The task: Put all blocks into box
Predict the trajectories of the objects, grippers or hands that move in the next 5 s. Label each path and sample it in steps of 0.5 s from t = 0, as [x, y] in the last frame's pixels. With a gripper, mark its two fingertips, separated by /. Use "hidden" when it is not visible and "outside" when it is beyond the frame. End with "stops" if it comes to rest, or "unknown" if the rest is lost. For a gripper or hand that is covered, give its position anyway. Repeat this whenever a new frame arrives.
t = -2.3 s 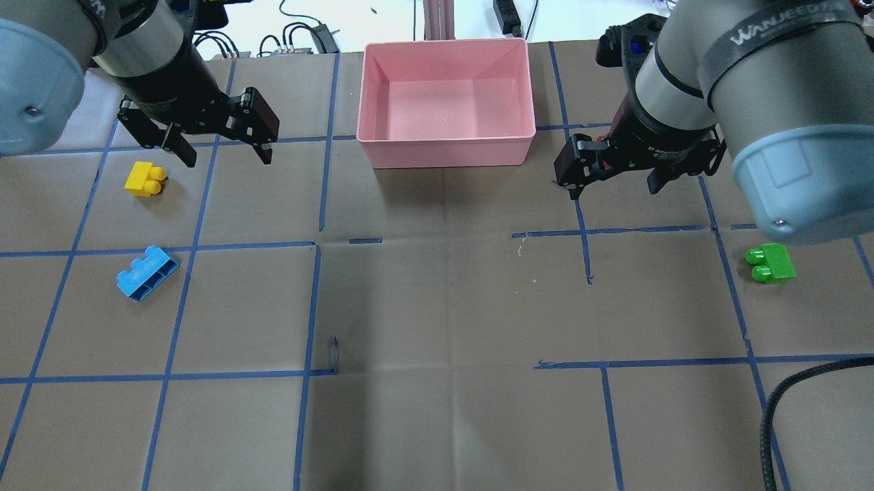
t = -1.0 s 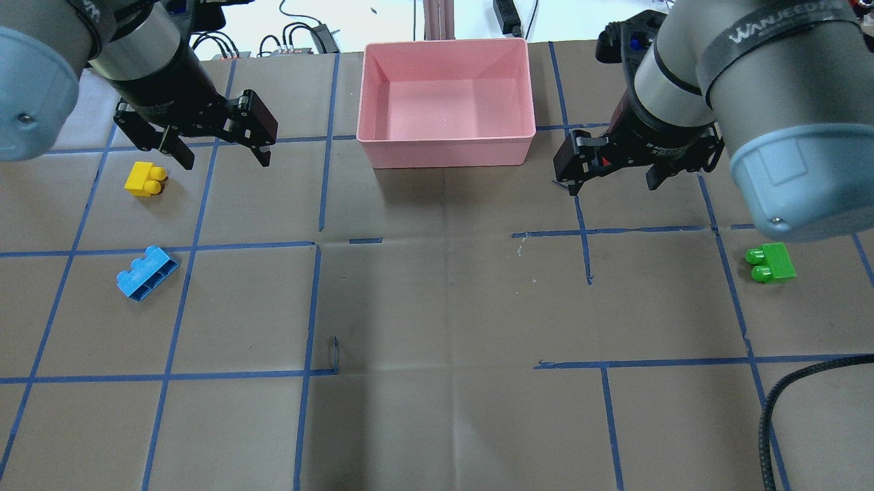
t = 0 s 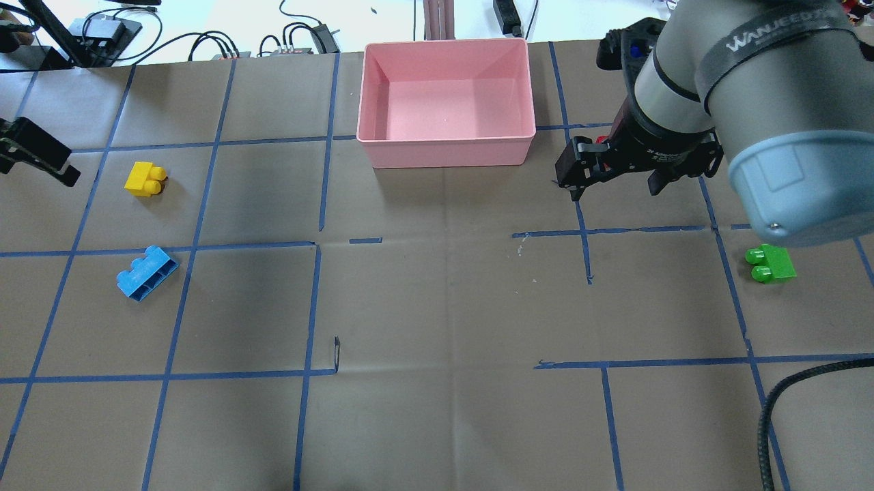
blue block: [146, 273] [146, 273] [146, 273] [146, 273] [146, 273] [146, 273] [146, 273] [147, 275] [141, 268] [132, 256] [115, 181]
robot's left gripper: [20, 169]/[79, 180] outside/[26, 233] [53, 235]/[81, 267] [95, 247]/[122, 277] [122, 246]/[147, 275] [135, 254]/[160, 282] [139, 261]/[162, 286] [146, 266]/[157, 278] [146, 265]/[150, 269] [136, 252]/[138, 255] [103, 177]/[106, 180]
robot's right gripper: [575, 193]/[647, 188] [584, 198]/[655, 193] [692, 189]/[766, 178] [751, 200]/[814, 185] [754, 237]/[809, 224] [781, 241]/[832, 230] [766, 250]/[816, 246] [760, 255]/[810, 254] [754, 255]/[804, 254] [748, 254]/[798, 252] [742, 264]/[791, 263]

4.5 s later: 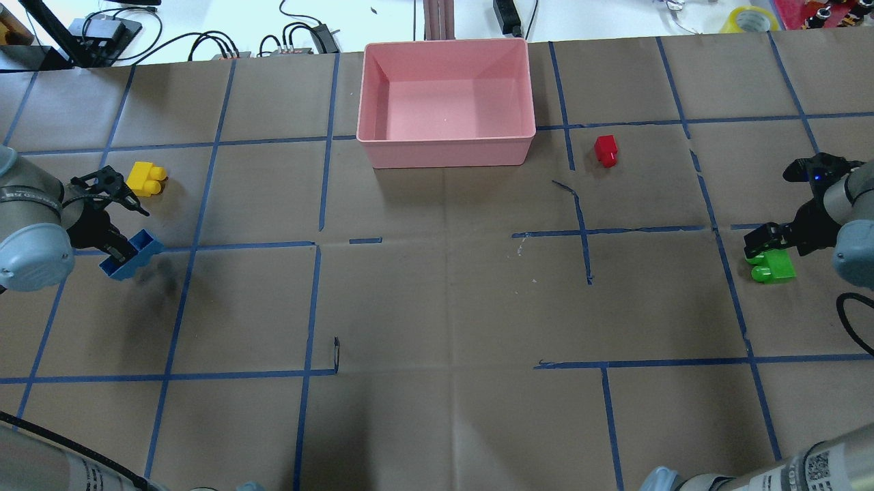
blue block: [131, 255] [114, 175] [172, 109] [271, 82] [328, 85] [352, 97] [377, 109] [384, 112] stops
green block: [772, 262] [772, 262] [772, 263] [774, 260] [751, 228] [700, 173] [648, 118] [544, 80] [462, 76] [436, 79] [429, 90]
robot's left gripper: [133, 248]/[135, 251] [105, 170]/[107, 173] [186, 102]/[189, 103] [297, 82]/[301, 82] [370, 80]/[374, 79] [377, 90]/[389, 88] [352, 80]/[396, 72] [272, 64]/[322, 57] [170, 74]/[219, 76] [105, 129]/[148, 131] [114, 164]/[154, 165]
robot's right gripper: [748, 254]/[797, 252] [742, 265]/[790, 263] [743, 265]/[789, 263] [752, 259]/[784, 258] [770, 239]/[804, 237] [758, 160]/[794, 155] [650, 106]/[683, 103] [521, 76]/[552, 76] [428, 67]/[458, 69] [415, 68]/[446, 70] [415, 44]/[460, 44]

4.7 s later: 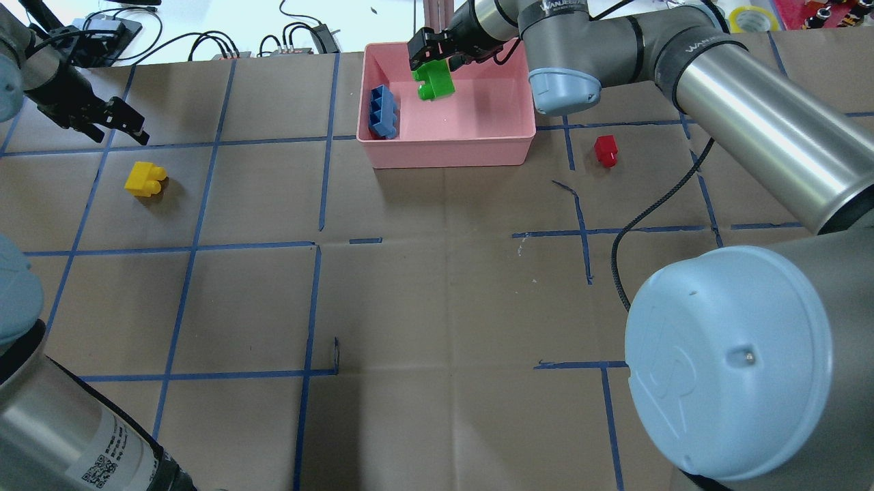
green block: [434, 79] [426, 97] [417, 116] stops
yellow block: [145, 179] [145, 179] [145, 179] [145, 179] [144, 179] [143, 179] [141, 178] [129, 160] [175, 102] [261, 72] [386, 80]
robot's left gripper: [105, 151]/[146, 152] [118, 168]/[157, 169] [124, 172]/[163, 174] [125, 187]/[161, 187] [125, 184]/[159, 184] [127, 183]/[158, 184] [132, 184]/[155, 185] [122, 166]/[146, 168] [144, 106]/[173, 110] [269, 75]/[300, 73] [379, 89]/[410, 80]
robot's right gripper: [412, 57]/[454, 59] [434, 43]/[480, 37] [517, 51]/[568, 40] [584, 78]/[638, 66] [601, 122]/[651, 114] [597, 159]/[644, 154] [593, 154]/[639, 149] [589, 153]/[633, 148] [590, 156]/[629, 152] [595, 158]/[616, 156] [604, 145]/[621, 143]

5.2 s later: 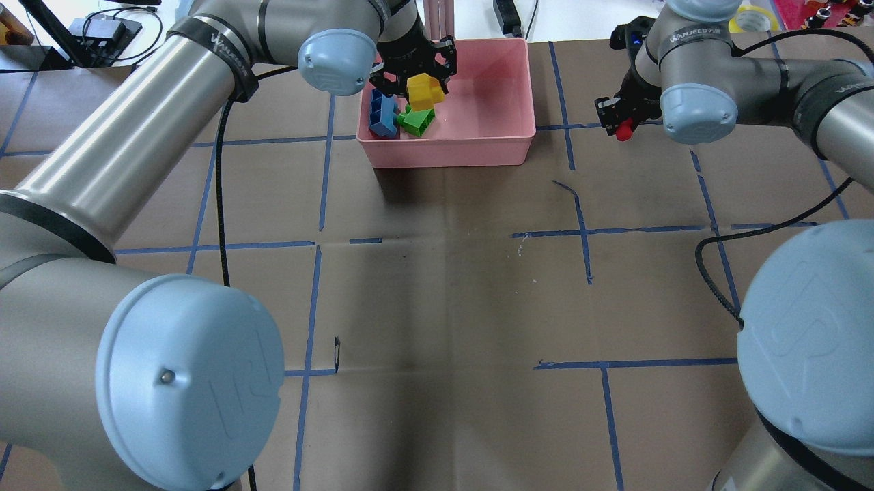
yellow block: [425, 91] [436, 119] [437, 125] [436, 130] [436, 135] [430, 137] stops
red block: [623, 125] [637, 115] [590, 92] [539, 69] [479, 48] [489, 73] [506, 86] stops
robot's left gripper: [410, 100]/[440, 89] [410, 101]/[450, 88] [323, 67]/[373, 56] [210, 77]/[265, 72] [191, 139]/[253, 134] [193, 150]/[260, 151] [190, 144]/[258, 147] [185, 142]/[254, 145] [176, 142]/[245, 144] stops
robot's right gripper: [610, 133]/[627, 131] [628, 115]/[647, 112] [622, 91]/[643, 88] [519, 62]/[538, 63] [450, 50]/[468, 51] [426, 47]/[471, 52] [442, 32]/[493, 38] [509, 68]/[571, 67] [562, 175]/[634, 165] [575, 217]/[649, 206] [577, 220]/[651, 209]

